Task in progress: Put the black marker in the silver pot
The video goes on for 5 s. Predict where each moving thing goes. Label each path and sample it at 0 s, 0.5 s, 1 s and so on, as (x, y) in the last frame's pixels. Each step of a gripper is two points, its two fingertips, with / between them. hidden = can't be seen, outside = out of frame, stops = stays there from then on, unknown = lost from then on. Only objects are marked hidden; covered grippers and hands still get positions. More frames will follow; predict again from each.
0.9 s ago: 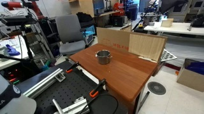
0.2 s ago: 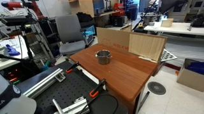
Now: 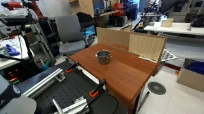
gripper: outside (66, 1)/outside (80, 12)/(72, 9) (92, 20)/(85, 17) (99, 29)/(92, 26) (105, 39)/(98, 36) (109, 46)/(102, 44) (109, 53)/(102, 51) (108, 55)/(102, 54) (107, 55)/(105, 55) (106, 54)/(104, 53)

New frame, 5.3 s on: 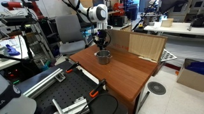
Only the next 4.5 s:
black and white marker: (99, 52) (98, 47) (96, 43) (97, 41) (101, 45) (104, 50) (105, 53) stops
gripper: (103, 52)/(102, 52) (98, 44)/(96, 44) (97, 39)/(95, 38) (102, 39)/(100, 38) (106, 43)/(105, 42) (108, 48)/(106, 47) (110, 52)/(107, 51) (111, 51)/(105, 49) (108, 47)/(101, 44) (98, 38)/(91, 37)

